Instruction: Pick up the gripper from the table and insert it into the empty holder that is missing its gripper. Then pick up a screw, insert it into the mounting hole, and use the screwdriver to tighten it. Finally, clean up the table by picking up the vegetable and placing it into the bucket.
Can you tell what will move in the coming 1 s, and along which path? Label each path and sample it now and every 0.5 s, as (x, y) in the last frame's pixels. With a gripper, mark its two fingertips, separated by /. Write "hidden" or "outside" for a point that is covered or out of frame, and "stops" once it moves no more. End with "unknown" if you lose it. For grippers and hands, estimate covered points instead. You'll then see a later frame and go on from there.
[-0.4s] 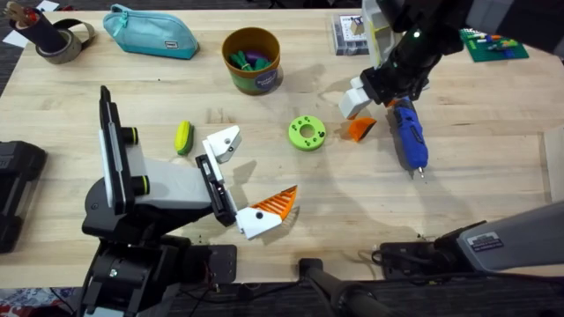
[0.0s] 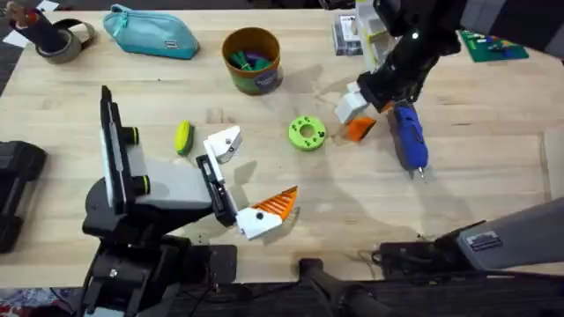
right gripper: (334, 136)/(378, 114) (337, 151)/(374, 129) (334, 146)/(360, 140)

